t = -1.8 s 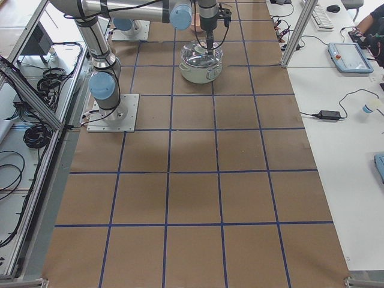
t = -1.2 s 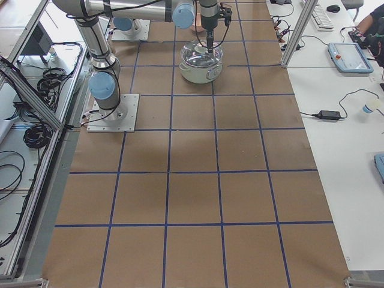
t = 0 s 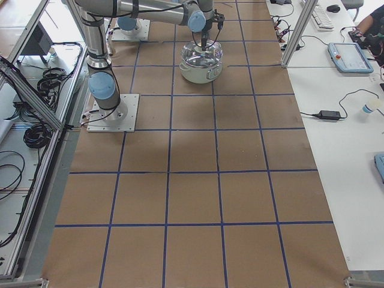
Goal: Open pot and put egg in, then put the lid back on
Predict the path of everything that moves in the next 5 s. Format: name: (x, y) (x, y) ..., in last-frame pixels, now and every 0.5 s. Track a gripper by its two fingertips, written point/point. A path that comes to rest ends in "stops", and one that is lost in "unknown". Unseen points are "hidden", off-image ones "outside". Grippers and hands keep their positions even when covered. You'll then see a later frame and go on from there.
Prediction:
glass pot lid: (202, 53) (202, 53) (202, 53) (203, 52) (206, 50) (208, 49) (211, 48) (213, 48) (213, 49) (204, 47) (208, 55)
robot's left gripper: outside/(196, 3) (199, 6)/(195, 13) (201, 10)/(195, 16) (202, 13)/(195, 19) (204, 16)/(195, 20) (204, 18)/(194, 22) (204, 20)/(194, 23) (204, 20)/(194, 24) (204, 22)/(194, 25) (204, 23)/(194, 26) (201, 26)/(196, 27)
robot's right gripper: (205, 40)/(203, 51) (203, 40)/(202, 50) (203, 42)/(203, 51) (202, 45)/(202, 52) (204, 47)/(204, 53) (210, 39)/(209, 45) (213, 37)/(212, 43) (214, 38)/(213, 44) (213, 39)/(213, 46) (205, 37)/(204, 43) (210, 43)/(208, 50)

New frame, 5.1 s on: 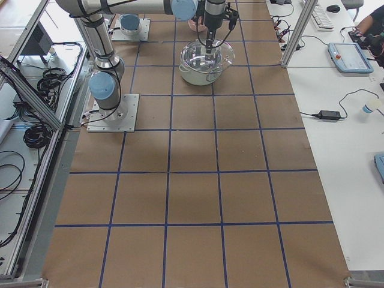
glass pot lid: (209, 56) (212, 63) (206, 59) (200, 55) (202, 57) (201, 55) stops
robot's left gripper: (201, 26)/(196, 27) (201, 26)/(196, 27) (202, 21)/(197, 23) (205, 15)/(200, 17) (209, 18)/(206, 21) (212, 27)/(210, 30) (211, 37)/(209, 40) (211, 48)/(209, 51) (212, 54)/(211, 58) stops
robot's right gripper: (210, 45)/(208, 52) (214, 53)/(212, 60) (205, 48)/(202, 55) (203, 44)/(200, 51) (205, 46)/(202, 53) (204, 46)/(201, 52) (201, 43)/(198, 49) stops

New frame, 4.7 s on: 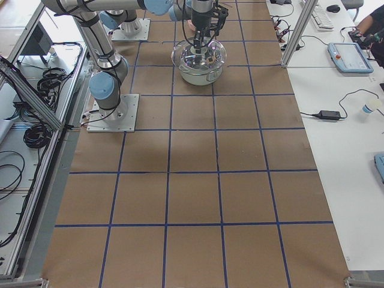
glass pot lid: (199, 56) (199, 55) (200, 54) (202, 51) (205, 48) (203, 49) (200, 51) stops
robot's left gripper: (213, 57)/(212, 61) (216, 50)/(214, 56) (213, 26)/(212, 34) (202, 6)/(201, 14) outside outside stops
robot's right gripper: (201, 45)/(198, 53) (201, 45)/(199, 52) (203, 44)/(200, 51) (204, 41)/(201, 49) (207, 39)/(204, 45) (204, 42)/(201, 48) stops

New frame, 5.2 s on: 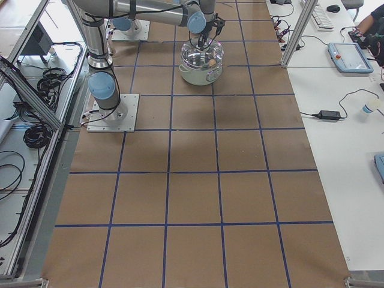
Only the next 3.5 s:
robot's right gripper: (204, 45)/(201, 50) (204, 45)/(201, 51) (204, 45)/(201, 51) (204, 46)/(201, 51) (204, 45)/(201, 51) (207, 41)/(202, 51) (220, 41)/(215, 52) (225, 43)/(223, 56)

